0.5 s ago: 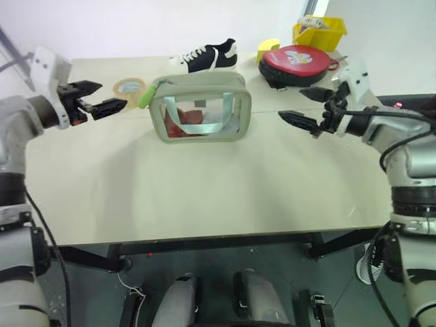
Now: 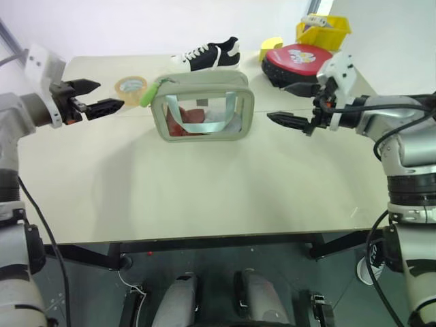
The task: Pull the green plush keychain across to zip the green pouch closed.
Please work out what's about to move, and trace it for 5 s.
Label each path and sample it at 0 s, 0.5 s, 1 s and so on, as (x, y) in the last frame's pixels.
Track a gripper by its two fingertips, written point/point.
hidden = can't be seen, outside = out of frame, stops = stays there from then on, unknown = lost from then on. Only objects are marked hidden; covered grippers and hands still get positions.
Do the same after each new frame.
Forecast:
green pouch with clear window: (202, 106) (200, 106) (197, 106) (196, 107) (195, 108) (205, 112) (199, 125) (202, 128) (206, 131) (210, 132) (213, 133)
green plush keychain: (149, 95) (146, 95) (144, 95) (142, 97) (140, 100) (149, 98) (143, 122) (144, 124) (146, 125) (150, 124) (154, 123)
left gripper: (101, 84)/(125, 102) (112, 91)/(137, 111) (124, 97)/(149, 120) (128, 96)/(153, 119) (129, 94)/(154, 118) (123, 99)/(148, 121) (126, 97)/(151, 120) (115, 105)/(141, 124) (104, 112)/(131, 129) (118, 117)/(142, 134) (134, 117)/(157, 136)
right gripper: (282, 89)/(266, 115) (252, 86)/(238, 113) (221, 84)/(209, 111) (215, 92)/(206, 110) (214, 100)/(208, 106) (224, 102)/(220, 108) (223, 115)/(217, 127) (223, 106)/(217, 129) (223, 97)/(218, 130) (236, 106)/(232, 128) (251, 119)/(248, 127)

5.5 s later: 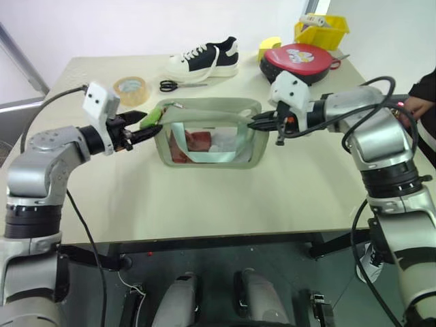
green plush keychain: (151, 119) (157, 93) (189, 100) (192, 104) (192, 104) (193, 105) (194, 106) (194, 107) (204, 103) (245, 86) (267, 123)
left gripper: (148, 114)/(163, 127) (161, 92)/(164, 95) (187, 99)/(196, 110) (163, 99)/(178, 116) (156, 120)/(174, 136) (160, 124)/(172, 134) (165, 127)/(170, 132) (166, 129)/(169, 131) (167, 129)/(170, 131) (170, 129)/(173, 131) (172, 128)/(174, 131)
right gripper: (250, 119)/(247, 125) (248, 117)/(245, 125) (247, 117)/(244, 124) (247, 117)/(244, 124) (247, 117)/(243, 125) (234, 97)/(229, 120) (221, 77)/(215, 116) (188, 102)/(187, 138) (200, 98)/(199, 111) (242, 82)/(242, 87) (262, 119)/(263, 125)

